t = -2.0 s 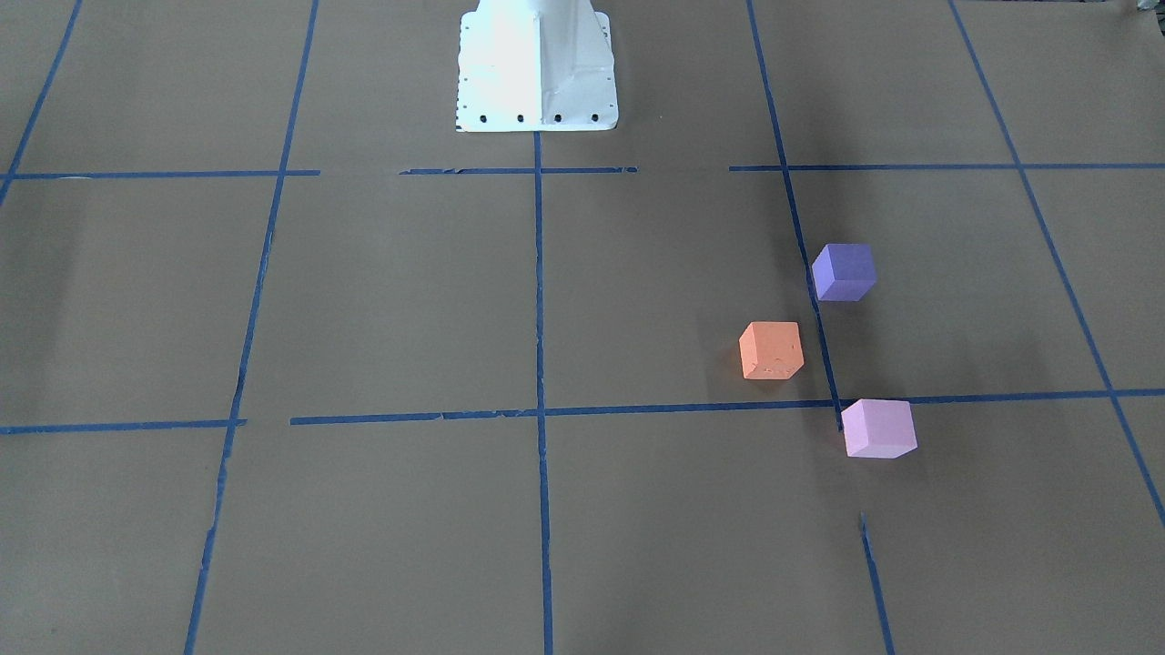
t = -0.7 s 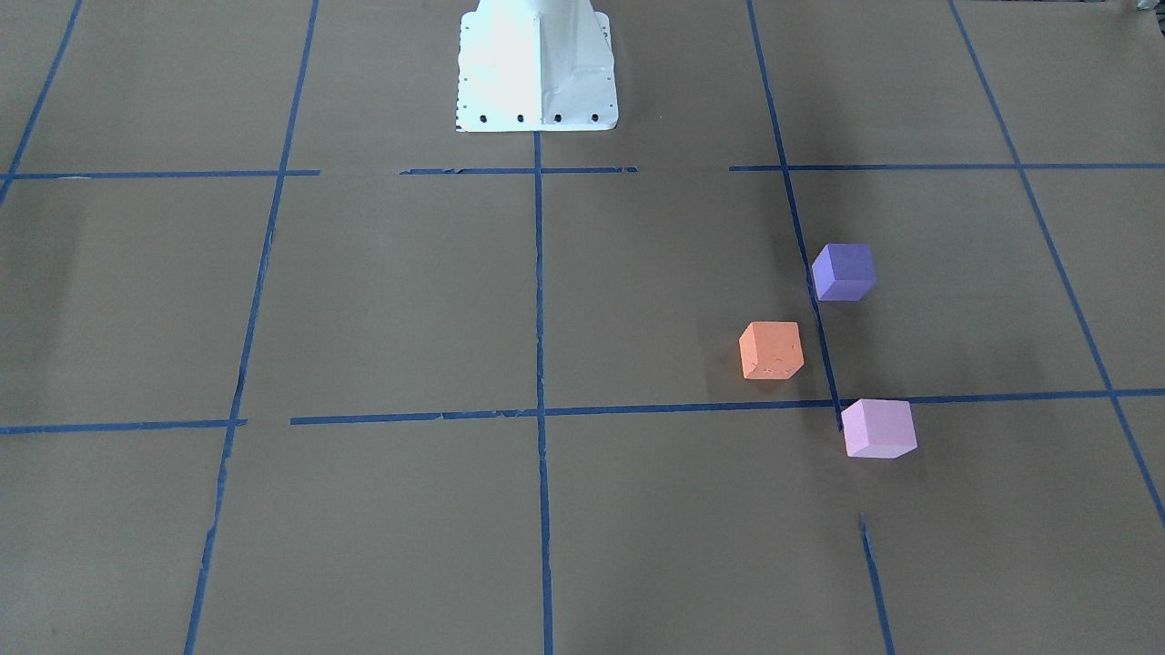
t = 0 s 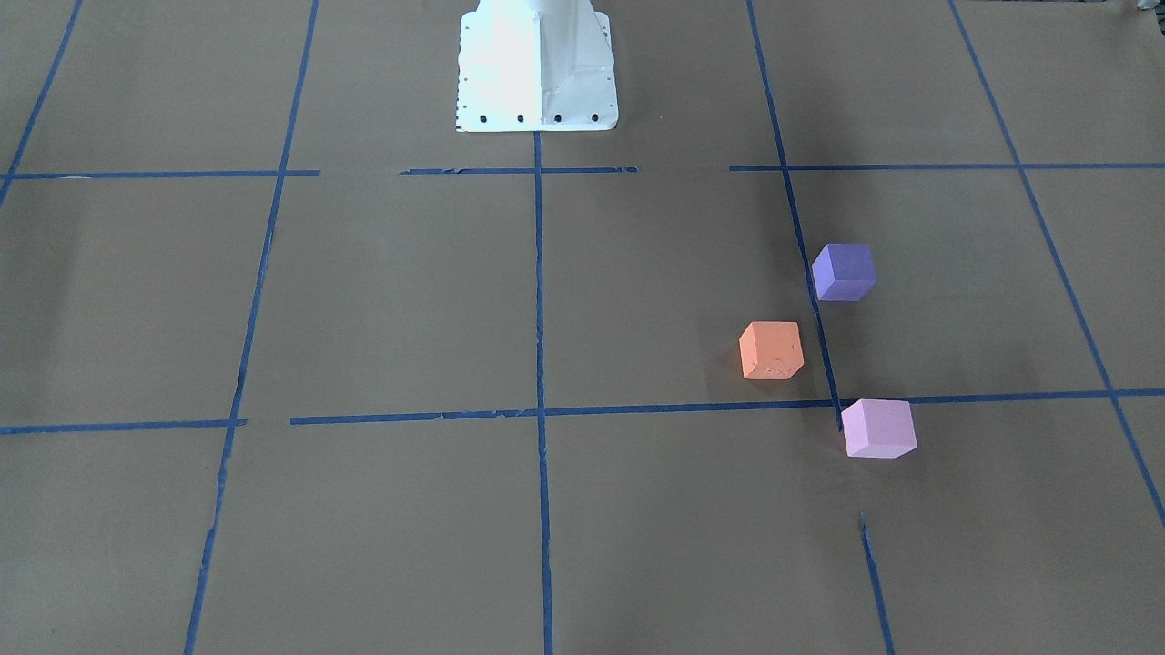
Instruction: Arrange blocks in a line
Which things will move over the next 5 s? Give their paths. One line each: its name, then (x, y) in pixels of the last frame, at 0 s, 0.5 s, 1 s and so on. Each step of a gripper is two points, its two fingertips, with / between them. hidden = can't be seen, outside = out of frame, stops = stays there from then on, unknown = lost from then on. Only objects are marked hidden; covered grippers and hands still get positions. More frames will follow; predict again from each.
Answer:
robot's left gripper: outside outside/(1118, 218) (1056, 267)/(985, 261) (910, 295)/(842, 281) (846, 321)/(782, 306) (817, 331)/(755, 327) (806, 326)/(746, 331) (805, 335)/(745, 340) (801, 338)/(741, 339) (801, 341)/(742, 342) (793, 343)/(742, 343)

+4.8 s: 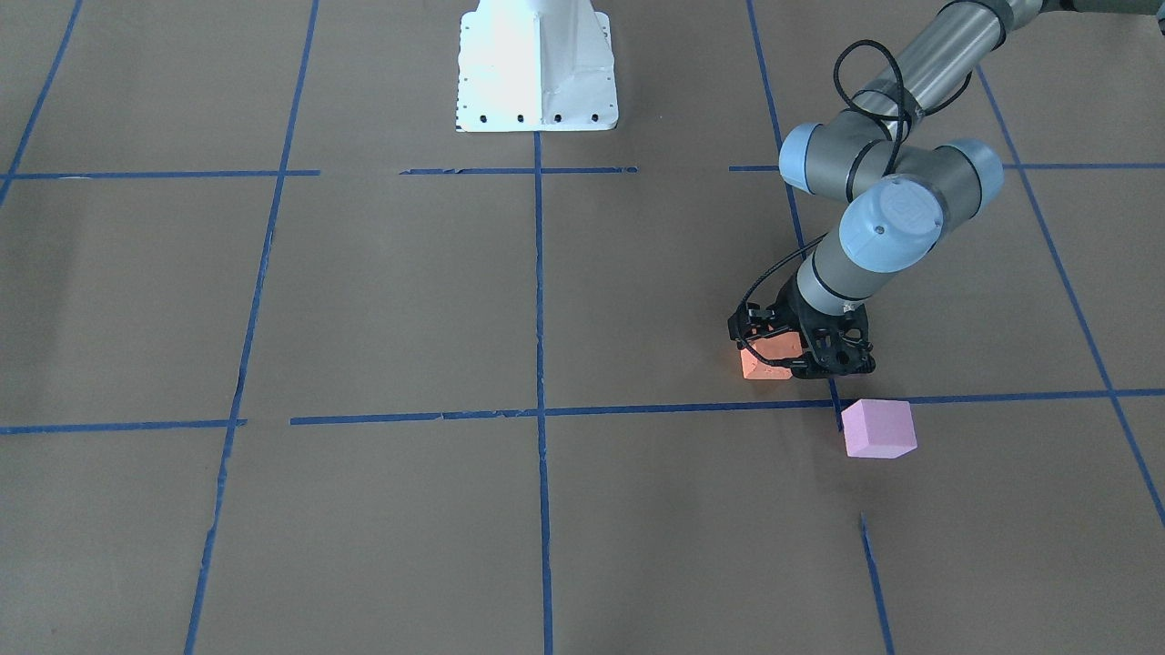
orange block: (772, 349) (810, 352) (851, 353) (917, 337) (908, 337) (883, 342) (873, 342) (867, 343) stops
robot's left gripper: (796, 342)/(741, 343) (786, 344)/(747, 344) (873, 345)/(832, 345) (945, 324)/(904, 324) (920, 335)/(881, 333) (894, 334)/(858, 331) (885, 335)/(849, 333) (880, 335)/(845, 332) stops

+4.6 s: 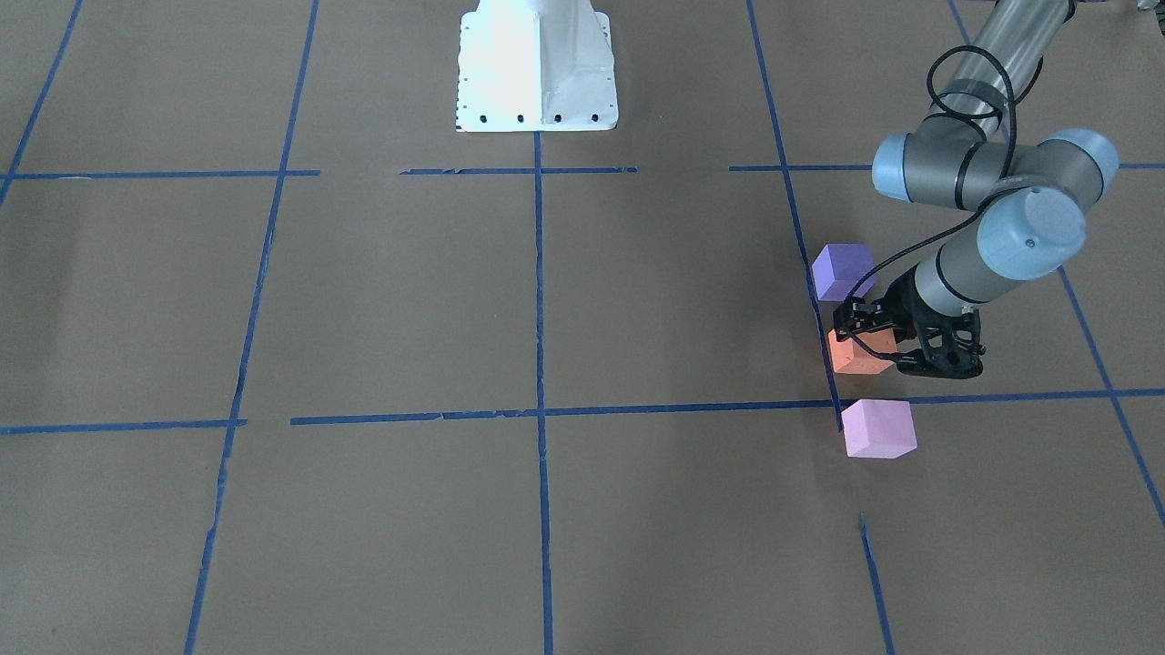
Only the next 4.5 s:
robot's left gripper: (883, 339)/(839, 335) (888, 339)/(837, 334) (895, 337)/(835, 332) (908, 330)/(847, 324) (990, 309)/(925, 307) (1139, 294)/(1069, 289) outside outside outside outside

